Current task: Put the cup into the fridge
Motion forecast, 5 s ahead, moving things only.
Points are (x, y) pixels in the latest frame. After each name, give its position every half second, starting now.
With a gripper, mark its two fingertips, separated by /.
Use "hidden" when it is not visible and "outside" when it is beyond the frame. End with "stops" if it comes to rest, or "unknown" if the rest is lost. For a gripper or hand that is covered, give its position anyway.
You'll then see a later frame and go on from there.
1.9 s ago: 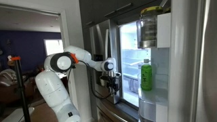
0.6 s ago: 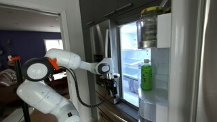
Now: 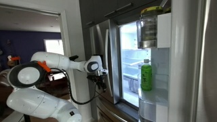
patterned paper cup: hidden (102, 81) (102, 81) (102, 81) (102, 81) (102, 81) (102, 81) (102, 81) (102, 81) (100, 82) (96, 83)
gripper: (105, 92)/(100, 90) (99, 89)/(95, 86) (99, 87)/(94, 85) (99, 85)/(94, 82) (100, 83)/(96, 79) (101, 82)/(98, 78) (102, 81)/(99, 77) (103, 81)/(101, 76) (103, 81)/(101, 78) (102, 82)/(101, 82) (98, 84)/(97, 84)

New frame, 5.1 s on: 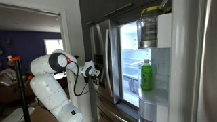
patterned paper cup: (96, 84) (95, 87) (99, 88) (103, 89) (108, 90) (116, 91) (116, 91) (121, 90) (133, 86) (136, 84) (138, 80)
gripper: (97, 85)/(97, 85) (96, 88)/(96, 88) (99, 89)/(99, 89) (101, 89)/(101, 89) (110, 90)/(110, 90) (118, 92)/(118, 92) (118, 91)/(118, 91) (123, 90)/(123, 90) (134, 88)/(134, 88) (137, 85)/(137, 85) (138, 81)/(138, 80)

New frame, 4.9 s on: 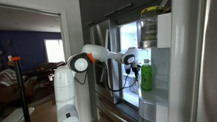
patterned paper cup: (137, 80) (140, 77) (142, 77) hidden hidden hidden hidden hidden hidden hidden hidden
gripper: (138, 81)/(138, 81) (141, 77)/(141, 77) (142, 76)/(142, 76) (143, 74)/(143, 74) (144, 75)/(144, 75) (146, 76)/(145, 74) (146, 77)/(144, 71) (147, 76)/(145, 71) (148, 76)/(146, 71) (148, 73)/(147, 71) (148, 73)/(147, 70)

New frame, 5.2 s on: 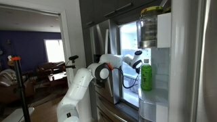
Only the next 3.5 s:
gripper: (148, 73)/(147, 69) (148, 72)/(146, 66) (145, 72)/(143, 66) (143, 73)/(140, 68) (141, 74)/(139, 68) (140, 74)/(137, 68) (139, 75)/(136, 69) (135, 75)/(131, 70)

